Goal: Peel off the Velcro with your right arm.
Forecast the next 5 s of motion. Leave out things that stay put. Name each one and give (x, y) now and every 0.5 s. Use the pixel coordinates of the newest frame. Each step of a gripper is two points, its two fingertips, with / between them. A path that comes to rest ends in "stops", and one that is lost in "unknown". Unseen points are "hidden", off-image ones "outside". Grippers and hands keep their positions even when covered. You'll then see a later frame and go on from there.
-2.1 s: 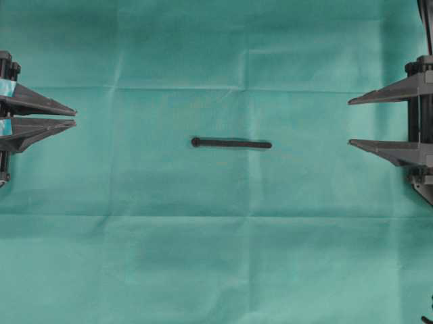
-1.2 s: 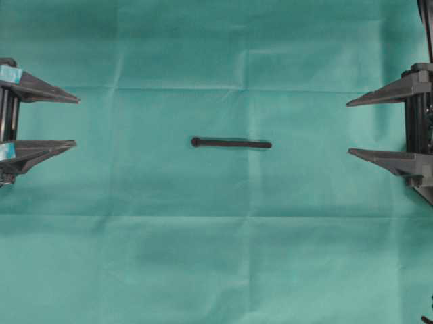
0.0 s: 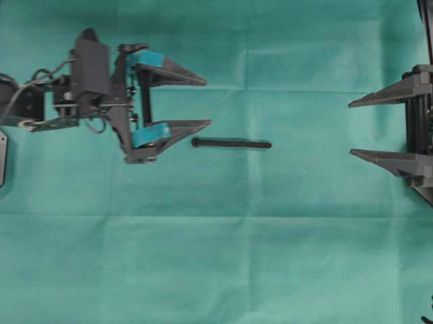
robot's left gripper: (210, 79)/(214, 132) (228, 86)/(232, 137) (235, 103)/(238, 150) (237, 117)/(239, 159) (235, 119)/(239, 159) (237, 122)/(240, 160) (239, 141)/(239, 150) (237, 147)/(237, 152) (240, 143)/(240, 148) (226, 133)/(227, 138) (227, 132)/(228, 137)
robot's right gripper: (359, 153)/(355, 106) (365, 153)/(361, 107) (365, 153)/(362, 106) (366, 153)/(361, 107) (365, 154)/(361, 108) (364, 155)/(360, 109) (365, 155)/(360, 110) (365, 155)/(361, 109) (374, 153)/(370, 104) (371, 153)/(369, 101) (348, 154)/(349, 105)

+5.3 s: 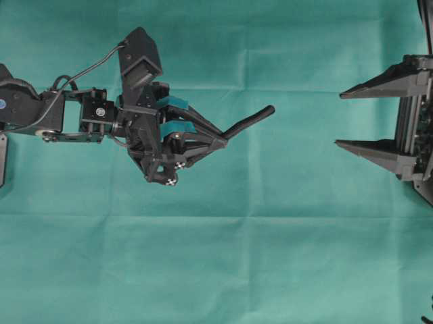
robot's right gripper: (343, 144)/(345, 96) (330, 147)/(331, 101) (309, 144)/(310, 99) (290, 145)/(289, 101) (284, 147)/(282, 103) (280, 149)/(278, 105) (278, 149)/(276, 105) (276, 150)/(273, 107) (276, 150)/(274, 107) (273, 150)/(271, 111) (270, 149)/(268, 110)

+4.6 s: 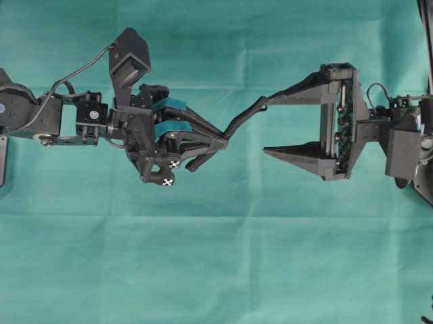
black Velcro strap: (228, 132) (228, 132) (228, 134) (227, 134) (227, 134) (227, 135) (227, 135) (227, 137) (227, 141) (227, 146) (227, 150)
robot's right gripper: (272, 150)/(270, 110) (270, 146)/(268, 113) (269, 132)/(269, 127) (268, 129)/(268, 128) (268, 129)/(268, 129) (268, 129)/(268, 129) (254, 142)/(254, 142) (236, 155)/(236, 155) (229, 176)/(229, 176) (228, 183)/(228, 183) (240, 189)/(240, 189)

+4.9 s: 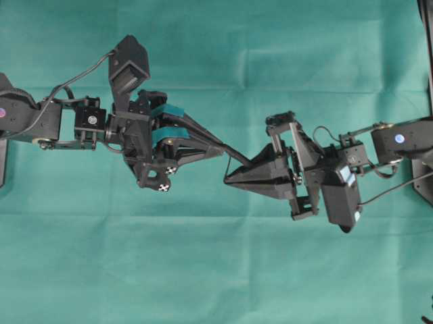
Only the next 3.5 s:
black Velcro strap: (227, 150) (229, 151) (232, 151) (231, 138) (224, 140) (213, 145) (202, 150) (196, 153)
robot's left gripper: (227, 139)/(228, 143) (228, 138)/(229, 142) (228, 138)/(229, 142) (229, 135)/(230, 139) (216, 136)/(217, 140) (200, 137)/(201, 141) (194, 148)/(193, 154) (191, 154)/(190, 159)
robot's right gripper: (236, 186)/(236, 186) (256, 191)/(256, 191) (258, 190)/(258, 190) (266, 205)/(259, 190) (290, 196)/(285, 179) (311, 170)/(308, 152) (312, 154)/(311, 136) (312, 153)/(311, 135)

